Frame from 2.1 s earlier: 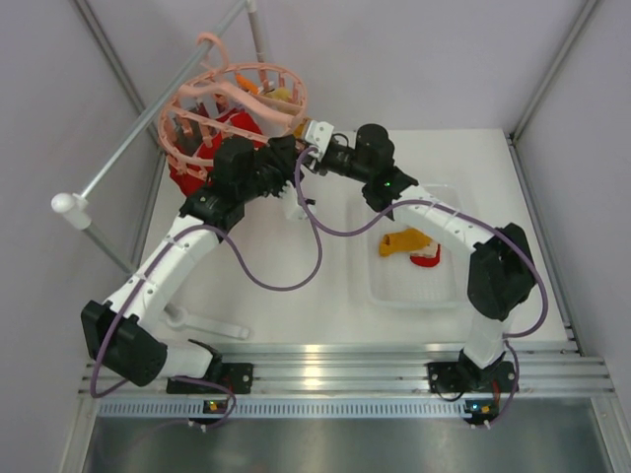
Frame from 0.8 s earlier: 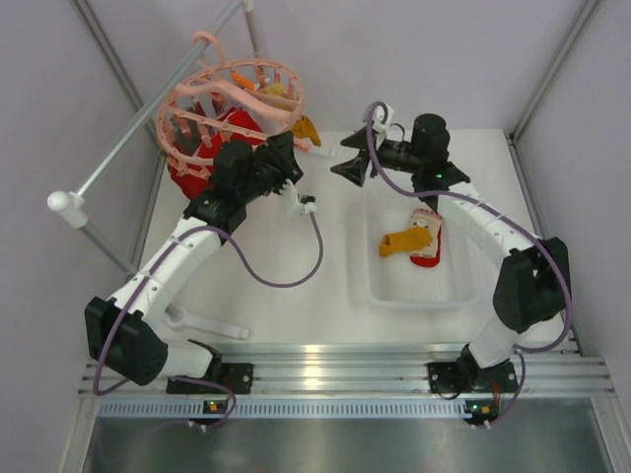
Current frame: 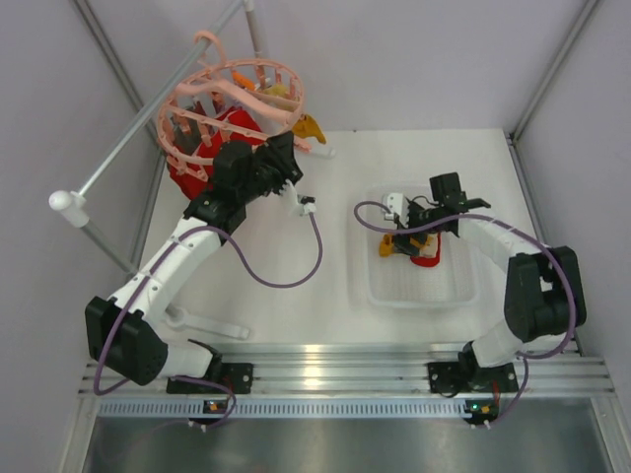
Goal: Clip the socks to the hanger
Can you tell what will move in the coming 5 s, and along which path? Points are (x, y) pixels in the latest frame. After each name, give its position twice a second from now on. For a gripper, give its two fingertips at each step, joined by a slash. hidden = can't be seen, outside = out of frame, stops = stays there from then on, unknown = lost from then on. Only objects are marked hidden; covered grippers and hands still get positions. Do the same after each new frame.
yellow sock: (404, 241) (402, 239) (392, 217) (348, 176) (330, 167) (323, 169) (319, 169) (317, 168) (314, 166) (313, 166) (309, 164)
robot's right gripper: (392, 250)/(394, 223) (386, 248)/(385, 242) (378, 211)/(378, 209) (346, 176)/(346, 174) (325, 173)/(324, 171) (321, 172)/(321, 171) (317, 171)/(316, 170) (315, 170)/(315, 169) (313, 169)/(313, 168) (312, 169)/(311, 167) (309, 165)/(308, 164)

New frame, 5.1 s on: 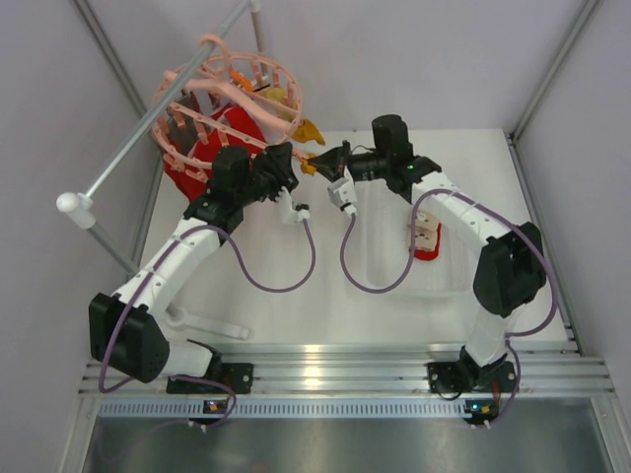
yellow sock: (309, 164) (308, 163) (308, 160) (310, 155) (311, 154) (298, 155) (298, 155) (291, 155) (286, 150) (299, 146) (297, 147)
robot's left gripper: (292, 148)/(289, 153) (293, 148)/(289, 156) (307, 159)/(299, 172) (298, 168)/(287, 188) (283, 191)/(288, 228) (262, 184)/(291, 213) (261, 173)/(290, 190) (255, 163)/(282, 181) (257, 159)/(284, 175) (253, 146)/(282, 166) (263, 160)/(268, 192)
robot's right gripper: (307, 165)/(307, 163) (307, 164)/(307, 163) (307, 162)/(307, 161) (309, 156)/(309, 154) (312, 159)/(311, 152) (323, 189)/(326, 150) (296, 184)/(304, 147) (274, 173)/(283, 150) (271, 163)/(283, 143) (273, 157)/(276, 151) (285, 154)/(288, 147)

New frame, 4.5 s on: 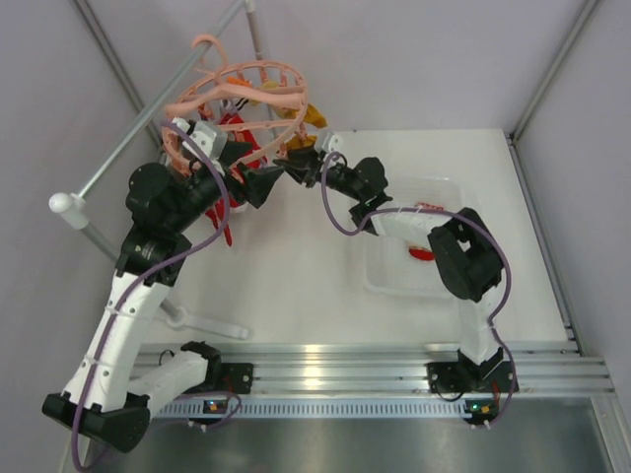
red sock with beige cuff: (424, 231) (424, 231) (424, 231) (424, 231) (424, 231) (424, 231) (424, 231) (424, 231) (424, 230) (423, 221) (416, 213)
robot's left gripper: (252, 144)/(282, 166) (264, 161)/(268, 192) (284, 151)/(280, 176) (301, 145)/(295, 168) (297, 143)/(293, 159) (296, 147)/(296, 148) stops
robot's right gripper: (274, 158)/(277, 152) (286, 154)/(289, 148) (298, 156)/(301, 149) (298, 155)/(301, 149) (300, 155)/(302, 148) (302, 164)/(310, 143) (341, 165)/(358, 137) (401, 210)/(416, 197) (426, 237)/(435, 223) (430, 225)/(432, 222) (425, 202)/(426, 201)

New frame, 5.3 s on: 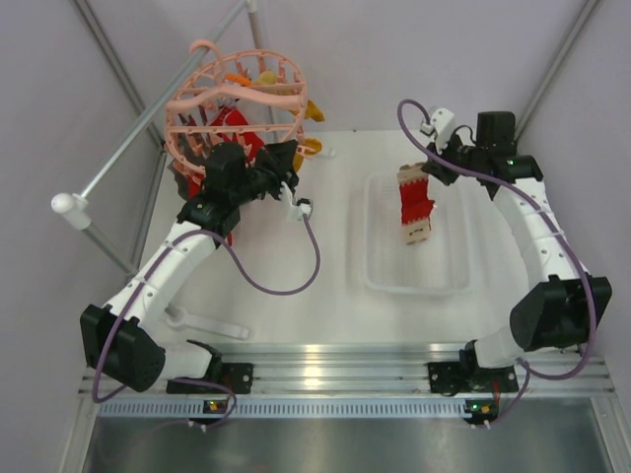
red sock with beige cuff: (413, 189) (382, 193) (358, 184) (340, 178) (324, 179) (326, 179) (325, 188) stops
robot's right gripper: (423, 168)/(424, 167) (389, 169)/(390, 167) (358, 153)/(359, 152) (343, 144)/(344, 143) (335, 152)/(336, 151) (337, 153)/(338, 152) (325, 161)/(326, 160) (324, 157)/(325, 156) (322, 158)/(323, 157) (315, 162)/(316, 161) (312, 153)/(313, 151)

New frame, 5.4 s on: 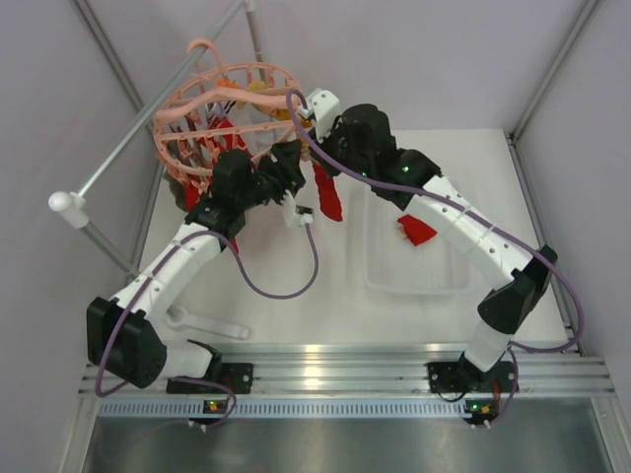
yellow sock: (300, 148) (298, 152) (302, 140) (303, 127) (302, 131) (298, 140) (299, 142) (298, 143) (294, 143) (299, 141) (301, 141)
red sock with beige cuff: (325, 185) (326, 171) (329, 159) (306, 161) (306, 171) (293, 181) (290, 183) (296, 185) (295, 186) (288, 183) (296, 185)
robot's left gripper: (301, 143)/(294, 157) (293, 137)/(286, 160) (262, 137)/(279, 172) (252, 142)/(277, 165) (252, 143)/(269, 155) (250, 145)/(267, 157) (252, 148)/(265, 157) (261, 151)/(268, 157) stops
robot's right gripper: (312, 152)/(313, 151) (325, 141)/(326, 140) (337, 125)/(338, 125) (332, 128)/(340, 121) (319, 162)/(332, 139) (286, 177)/(292, 153) (283, 171)/(290, 153) (283, 185)/(287, 166) (269, 187)/(277, 165) (261, 182)/(269, 159) (262, 177)/(263, 174)

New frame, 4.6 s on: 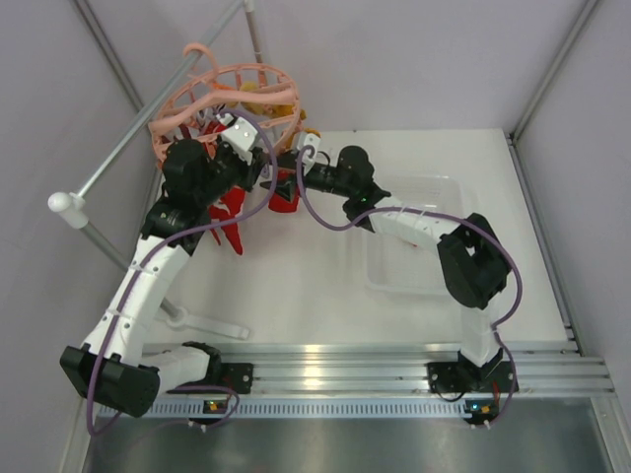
yellow sock: (301, 141) (301, 141) (312, 135) (312, 135) (308, 132) (306, 133) (307, 135) (308, 137) (309, 132) stops
red sock with beige cuff: (285, 183) (300, 185) (295, 181) (295, 180) (301, 181) (299, 180) (301, 184) (298, 185) (304, 184) (300, 182) (304, 178)
robot's left gripper: (263, 150)/(269, 155) (262, 148)/(269, 154) (267, 153)/(273, 167) (282, 164)/(283, 180) (293, 162)/(291, 173) (287, 161)/(287, 163) (288, 162)/(288, 164) (289, 162)/(289, 164) (289, 161)/(288, 165) (291, 159)/(287, 171) (295, 148)/(289, 163)
robot's right gripper: (260, 183)/(266, 163) (266, 176)/(268, 171) (288, 166)/(290, 162) (296, 167)/(298, 163) (296, 167)/(298, 162) (298, 166)/(300, 161) (307, 161)/(312, 146) (298, 170)/(300, 156) (298, 166)/(299, 164) (298, 162)/(298, 161) (301, 157)/(301, 155)

